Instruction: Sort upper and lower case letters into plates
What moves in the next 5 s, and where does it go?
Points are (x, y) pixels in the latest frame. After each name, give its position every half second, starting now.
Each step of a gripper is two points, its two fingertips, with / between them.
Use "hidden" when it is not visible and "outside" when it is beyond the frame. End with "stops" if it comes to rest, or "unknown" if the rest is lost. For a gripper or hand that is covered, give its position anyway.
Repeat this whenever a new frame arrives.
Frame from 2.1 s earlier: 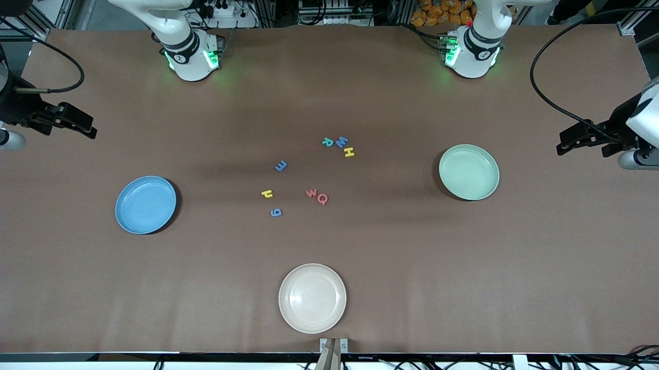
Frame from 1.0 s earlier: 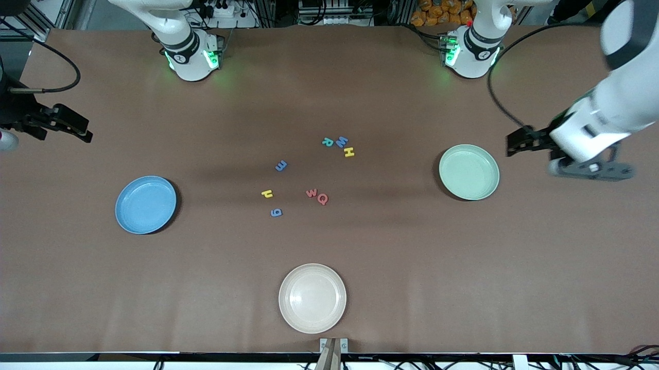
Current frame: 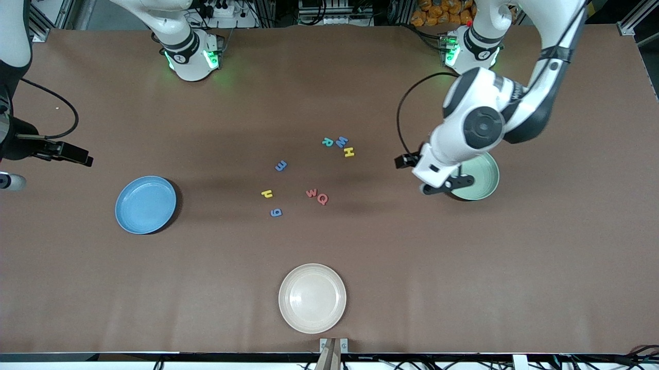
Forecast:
robot's left gripper: (401, 165)/(431, 159) (372, 161)/(401, 154) (359, 168)/(383, 156) (342, 160)/(366, 152) (337, 154)/(361, 148) (336, 153)/(360, 148) (340, 156)/(360, 153) (340, 156)/(361, 152) (341, 157)/(359, 153) stops
robot's right gripper: (55, 158)/(92, 163) (52, 165)/(90, 170) (62, 172)/(98, 179) (86, 181)/(119, 191) (132, 185)/(163, 198) (167, 202)/(194, 217) (196, 207)/(219, 225) (209, 209)/(230, 229) (215, 208)/(235, 228) (242, 211)/(259, 233) (255, 215)/(269, 237)

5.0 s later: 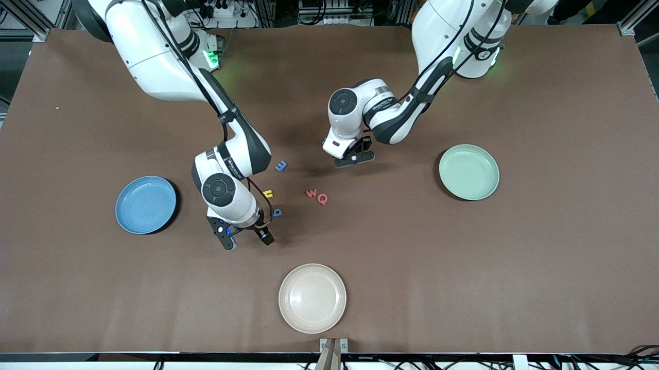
robot's left gripper: (346, 156)/(356, 154) (350, 158)/(359, 155) (351, 159)/(360, 157) (375, 168)/(385, 167) (425, 172)/(435, 175) (467, 179)/(478, 183) (441, 171)/(467, 180) (394, 163)/(421, 161) (359, 161)/(383, 150) (344, 157)/(366, 142) (332, 152)/(351, 136)
robot's right gripper: (255, 215)/(269, 237) (258, 213)/(270, 237) (265, 206)/(275, 231) (269, 206)/(276, 231) (275, 201)/(283, 226) (273, 202)/(281, 226) (273, 204)/(280, 228) (277, 214)/(279, 221) (266, 220)/(268, 227) (210, 223)/(214, 231) (166, 209)/(171, 216)

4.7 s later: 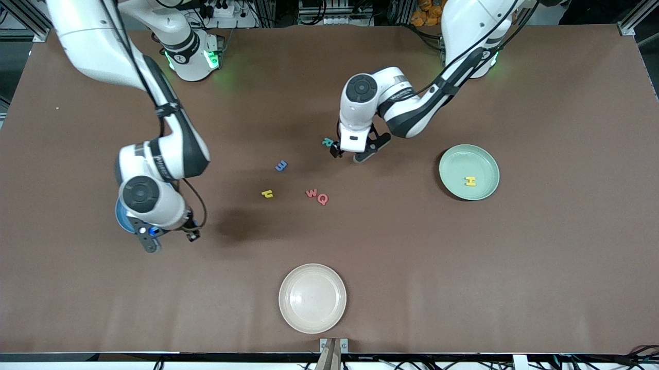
robot's left gripper: (340, 155)/(360, 140) (333, 153)/(351, 137) (334, 154)/(350, 136) (335, 155)/(350, 137) (336, 153)/(346, 142) (337, 152)/(345, 144) (340, 158)/(348, 149) (344, 162)/(352, 154) (360, 166)/(369, 158) (394, 170)/(406, 166) (427, 172)/(440, 172)
robot's right gripper: (191, 221)/(195, 228) (158, 204)/(163, 210) (139, 198)/(145, 203) (131, 190)/(151, 208) (131, 189)/(151, 209) (131, 189)/(152, 208) (132, 189)/(153, 208) (154, 190)/(172, 211) (190, 195)/(203, 218) (238, 187)/(246, 213) (253, 192)/(257, 218)

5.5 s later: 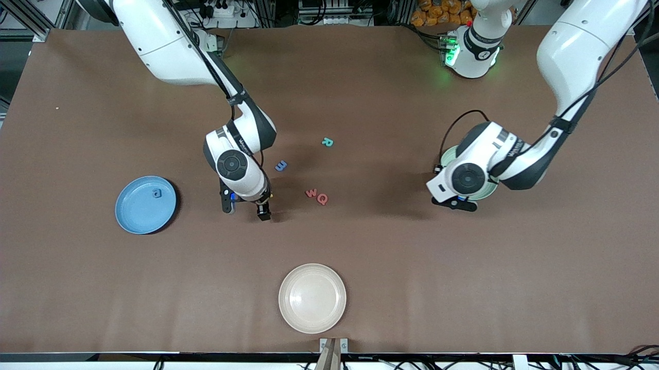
robot's left gripper: (449, 171)/(462, 173) (463, 176)/(478, 179) (436, 171)/(463, 173) (392, 167)/(419, 160) (360, 167)/(383, 151) (334, 156)/(354, 138) (325, 158)/(339, 138) (320, 160)/(333, 139) (322, 156)/(334, 135) stops
robot's right gripper: (264, 188)/(268, 213) (269, 186)/(272, 210) (267, 184)/(269, 208) (269, 182)/(271, 205) (270, 180)/(272, 203) (267, 175)/(270, 199) (268, 175)/(271, 200) (268, 178)/(271, 202) (268, 178)/(272, 202) (270, 188)/(272, 198) (265, 192)/(267, 200)

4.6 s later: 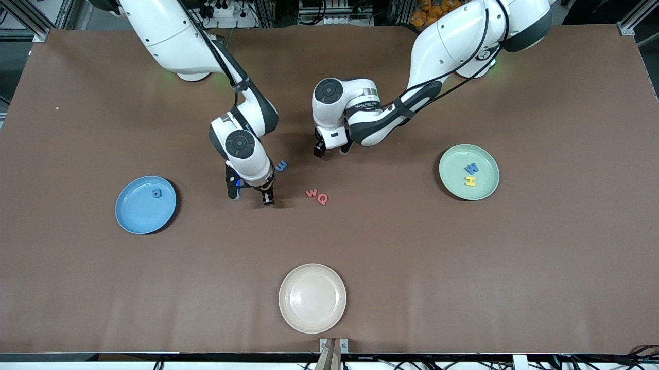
robot's left gripper: (322, 154)/(333, 133) (323, 153)/(334, 134) (325, 149)/(330, 141) (328, 153)/(333, 146) (350, 158)/(355, 152) (394, 158)/(402, 154) (443, 163)/(452, 161) (456, 157)/(464, 157) (448, 159)/(467, 159) (383, 165)/(411, 158) (360, 195)/(381, 177)
robot's right gripper: (270, 189)/(272, 197) (264, 193)/(265, 201) (250, 195)/(252, 204) (214, 190)/(217, 199) (166, 192)/(170, 200) (135, 192)/(140, 200) (137, 202)/(143, 210) (135, 204)/(143, 216) (131, 200)/(146, 221) (154, 199)/(169, 221) (178, 196)/(191, 220)

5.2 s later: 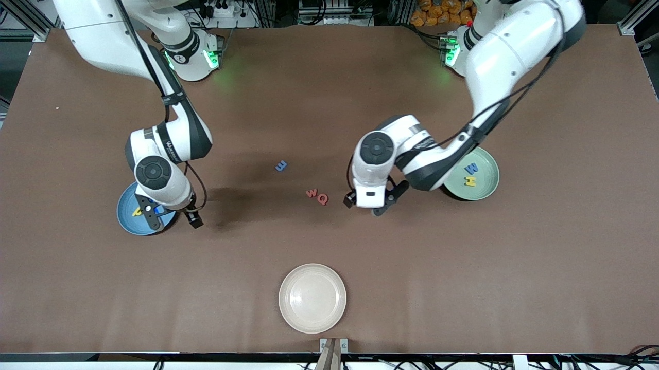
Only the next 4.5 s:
robot's left gripper: (354, 202)/(374, 183) (326, 206)/(343, 186) (316, 205)/(335, 188) (315, 203)/(336, 188) (316, 201)/(337, 188) (319, 200)/(335, 190) (322, 199)/(338, 191) stops
robot's right gripper: (185, 196)/(197, 220) (221, 187)/(238, 208) (208, 174)/(227, 194) (201, 171)/(221, 190) stops

